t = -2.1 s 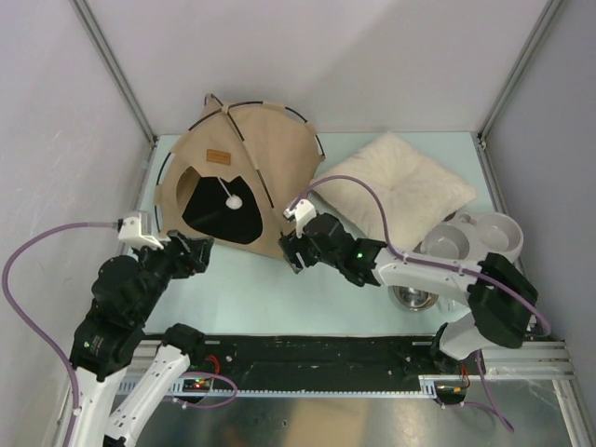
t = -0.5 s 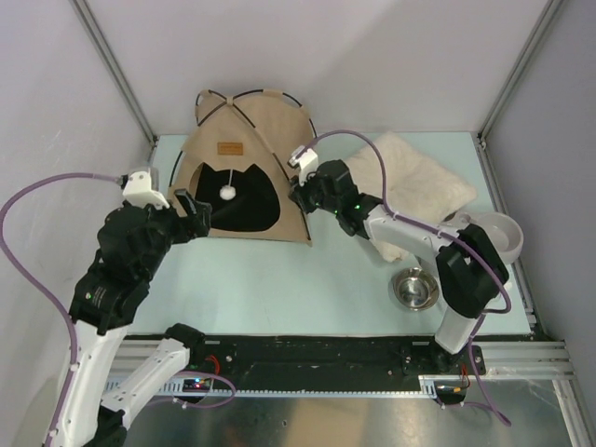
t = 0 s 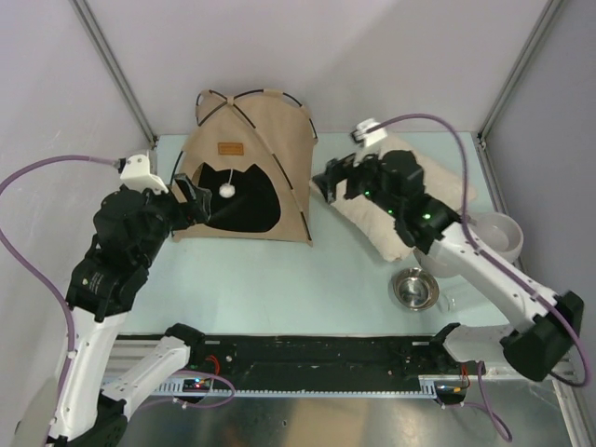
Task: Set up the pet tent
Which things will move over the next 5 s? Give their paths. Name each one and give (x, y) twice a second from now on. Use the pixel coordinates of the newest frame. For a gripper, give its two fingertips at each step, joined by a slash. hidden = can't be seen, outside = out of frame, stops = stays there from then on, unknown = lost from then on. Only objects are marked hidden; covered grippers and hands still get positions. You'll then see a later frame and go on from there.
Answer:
fluffy cream cushion: (393, 193) (393, 193) (393, 194) (393, 196) (384, 181) (386, 103) (361, 143) (301, 229) (262, 238) (254, 229) (250, 231)
robot's left gripper: (176, 195)/(209, 190) (170, 191)/(203, 184) (168, 184)/(200, 173) (164, 184)/(196, 172) (161, 187)/(193, 175) (163, 196)/(195, 186) (161, 202)/(194, 194) (158, 191)/(188, 178) (146, 197)/(176, 182) (149, 204)/(179, 190) (160, 213)/(188, 199)
robot's right gripper: (315, 177)/(344, 162) (368, 139)/(395, 154) (364, 152)/(383, 172) (373, 168)/(374, 169) (377, 137)/(377, 137) (404, 77)/(404, 77) (371, 123)/(371, 123) (301, 204)/(301, 204) (255, 219)/(255, 219) (249, 209)/(249, 209) (238, 206)/(238, 206)

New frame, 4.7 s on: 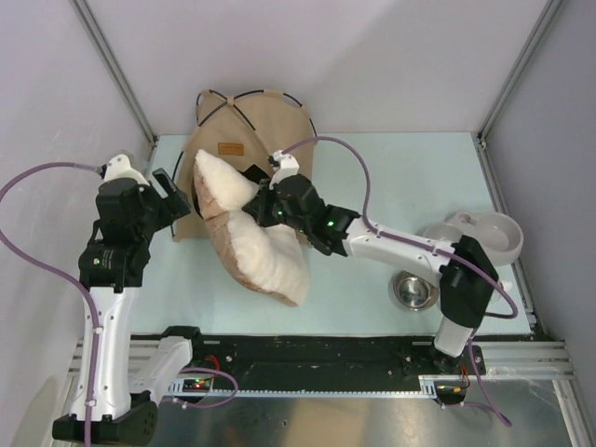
fluffy cream cushion: (250, 231) (249, 231) (248, 231) (245, 237) (242, 244) (240, 242) (238, 242) (235, 240) (231, 234) (233, 230) (237, 229)
robot's left gripper: (154, 209)/(183, 194) (172, 211)/(193, 200) (198, 185)/(212, 178) (223, 192)/(227, 191) (216, 195)/(220, 194) (215, 195)/(220, 193) (216, 196)/(219, 195) (216, 196)/(219, 195) (221, 201)/(224, 200) (222, 194)/(231, 192) (206, 205)/(232, 198)
robot's right gripper: (246, 208)/(246, 208) (245, 205)/(245, 205) (249, 207)/(249, 207) (247, 219)/(249, 219) (244, 223)/(269, 219) (263, 234)/(294, 231) (267, 252)/(268, 252) (265, 242)/(265, 242) (256, 213)/(256, 213) (259, 205)/(259, 205) (267, 224)/(267, 224)

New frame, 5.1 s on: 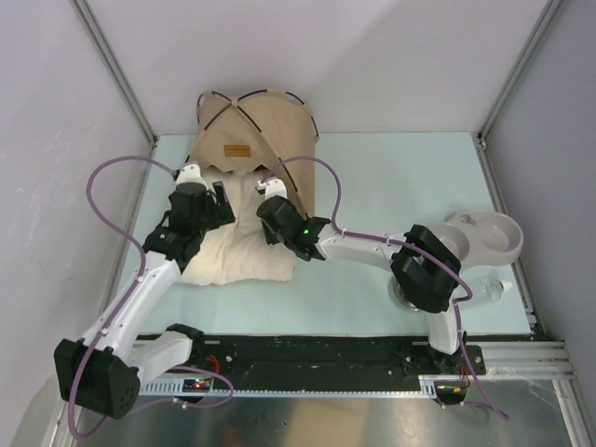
fluffy cream cushion: (237, 229) (238, 230) (239, 230) (236, 231) (234, 231) (233, 221) (235, 208) (240, 202) (245, 198) stops
robot's left gripper: (201, 214)/(228, 207) (183, 236)/(215, 228) (170, 239)/(203, 230) (179, 237)/(209, 228) (203, 234)/(205, 233) (216, 207)/(216, 207) (224, 196)/(224, 196) (227, 187)/(227, 187) (208, 190)/(230, 184) (186, 210)/(216, 199) (192, 220)/(219, 208)
robot's right gripper: (269, 227)/(269, 227) (259, 235)/(287, 227) (262, 238)/(293, 232) (270, 245)/(299, 241) (269, 250)/(269, 250) (249, 223)/(249, 223) (257, 203)/(257, 203) (260, 198)/(269, 195) (259, 206)/(288, 199) (263, 210)/(295, 205) (267, 218)/(289, 216)

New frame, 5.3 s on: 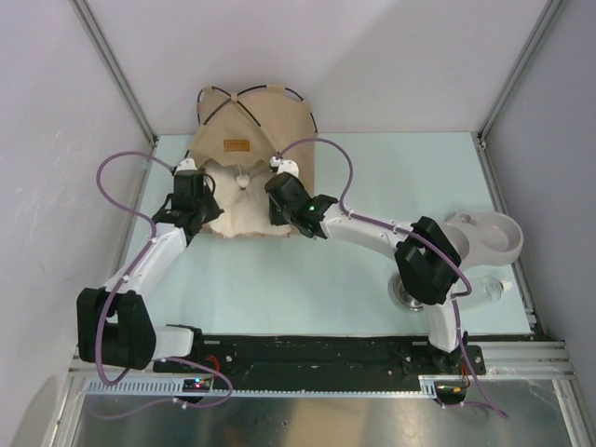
fluffy cream cushion: (246, 197) (243, 190) (242, 186) (241, 188) (241, 188) (241, 188) (242, 188) (243, 185) (245, 181) stops
robot's left gripper: (215, 208)/(215, 208) (223, 191)/(223, 191) (230, 178)/(230, 178) (231, 197)/(231, 197) (223, 198)/(230, 196) (210, 191)/(236, 185) (230, 203)/(244, 200) (257, 202)/(266, 200) (267, 189)/(275, 187) (252, 207)/(269, 205) (227, 195)/(257, 191)
robot's right gripper: (273, 213)/(273, 213) (260, 184)/(260, 184) (260, 184)/(260, 184) (264, 192)/(264, 192) (258, 200)/(273, 190) (257, 207)/(284, 190) (289, 210)/(314, 203) (343, 211)/(368, 211) (369, 211)/(394, 214) (366, 210)/(392, 217) (414, 216)/(438, 232)

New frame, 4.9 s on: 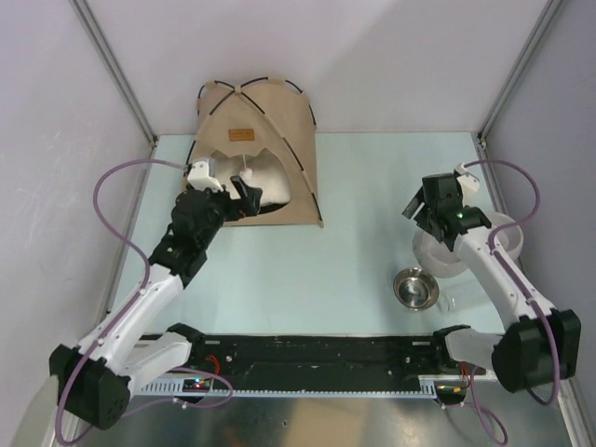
grey double-bowl feeder base: (468, 243) (468, 243) (451, 232) (422, 213) (417, 209) (412, 206) stops
stainless steel bowl: (415, 289) (415, 289) (415, 289) (415, 289) (415, 289) (415, 289) (411, 273) (401, 237) (392, 201) stops
clear plastic bottle: (474, 293) (474, 293) (474, 293) (474, 293) (474, 293) (474, 293) (473, 293) (471, 291) (469, 289) (466, 282) (463, 274)
robot's left gripper: (230, 192)/(259, 189) (217, 203)/(247, 200) (214, 207)/(244, 204) (212, 211)/(243, 208) (210, 212)/(242, 209) (214, 213)/(244, 210) (213, 222)/(243, 219) (214, 222)/(244, 220) (217, 223)/(247, 221) (223, 223)/(252, 222) (224, 224)/(253, 223)
robot's right gripper: (412, 213)/(437, 229) (419, 235)/(435, 245) (411, 227)/(417, 230) (369, 193)/(376, 198) (370, 186)/(388, 198) (393, 263)/(411, 272) (391, 282)/(396, 283) (386, 257)/(386, 257) (380, 196)/(380, 196) (374, 187)/(374, 187) (375, 195)/(377, 195)

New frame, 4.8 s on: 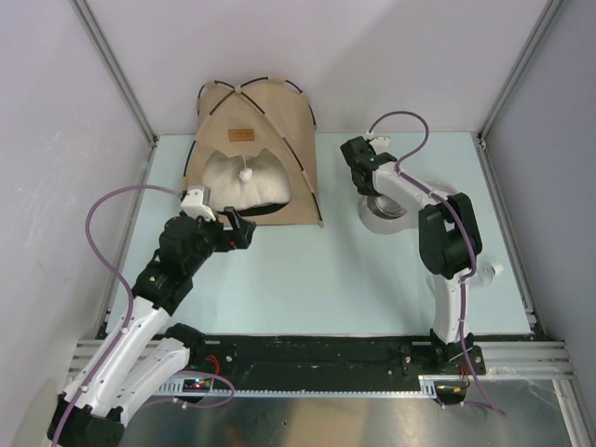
clear plastic bottle: (465, 277) (460, 269) (457, 265) (454, 260) stops
robot's right gripper: (377, 192)/(377, 192) (367, 198)/(378, 199) (374, 191)/(380, 192) (395, 211)/(395, 212) (395, 213)/(395, 213) (398, 205)/(399, 205) (401, 212)/(401, 212) (401, 215)/(401, 215) (400, 213)/(401, 214) (409, 199)/(432, 215) (435, 248)/(458, 274)

